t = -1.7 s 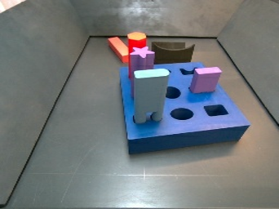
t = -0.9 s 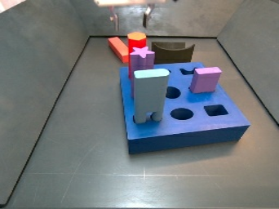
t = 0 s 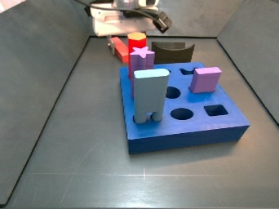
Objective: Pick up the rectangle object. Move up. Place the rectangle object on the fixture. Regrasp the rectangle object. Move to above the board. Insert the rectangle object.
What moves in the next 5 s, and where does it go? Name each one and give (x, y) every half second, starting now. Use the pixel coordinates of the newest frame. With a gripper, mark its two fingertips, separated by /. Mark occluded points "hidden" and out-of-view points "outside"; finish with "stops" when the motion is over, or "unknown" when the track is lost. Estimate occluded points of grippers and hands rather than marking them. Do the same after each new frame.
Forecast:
red rectangular block: (119, 49) (121, 49) (122, 50) (122, 49) (120, 40) (120, 26) (121, 11) (125, 1) (139, 1) (153, 0) (162, 3)
gripper: (138, 50)/(116, 53) (134, 55)/(121, 57) (131, 55)/(122, 56) (130, 55)/(120, 57) (130, 46)/(120, 48) (130, 34)/(120, 36) (130, 18)/(119, 19) (131, 2)/(119, 3) (146, 3)/(131, 4) (161, 4)/(146, 5) (175, 7)/(159, 8)

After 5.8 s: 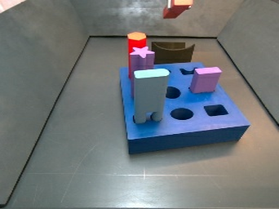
red rectangular block: (177, 7) (176, 11) (175, 14) (174, 25) (173, 37) (173, 44) stops
gripper: (187, 9)/(173, 10) (187, 9)/(172, 9) (187, 9)/(172, 9) (183, 30)/(170, 30) (187, 45)/(163, 45) (194, 28)/(164, 29) (199, 5)/(167, 5) outside outside outside outside

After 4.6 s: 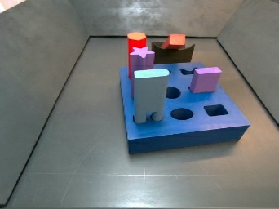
red rectangular block: (173, 44) (173, 44) (173, 44) (173, 44) (173, 44) (173, 44) (173, 44) (176, 34) (180, 12) hidden hidden
gripper: outside outside outside outside outside (195, 18)/(166, 18) (191, 39)/(164, 40) (185, 36)/(172, 36) (189, 8)/(175, 9) outside outside

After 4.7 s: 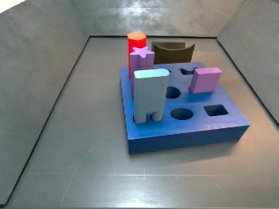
red rectangular block: hidden hidden hidden hidden (132, 3) (151, 7) (179, 24) (203, 45) (219, 55) (225, 64) (230, 72)
gripper: outside outside outside outside outside outside outside (219, 25)/(195, 24) (233, 35)/(211, 35) (238, 42)/(218, 44) (243, 54)/(222, 56)

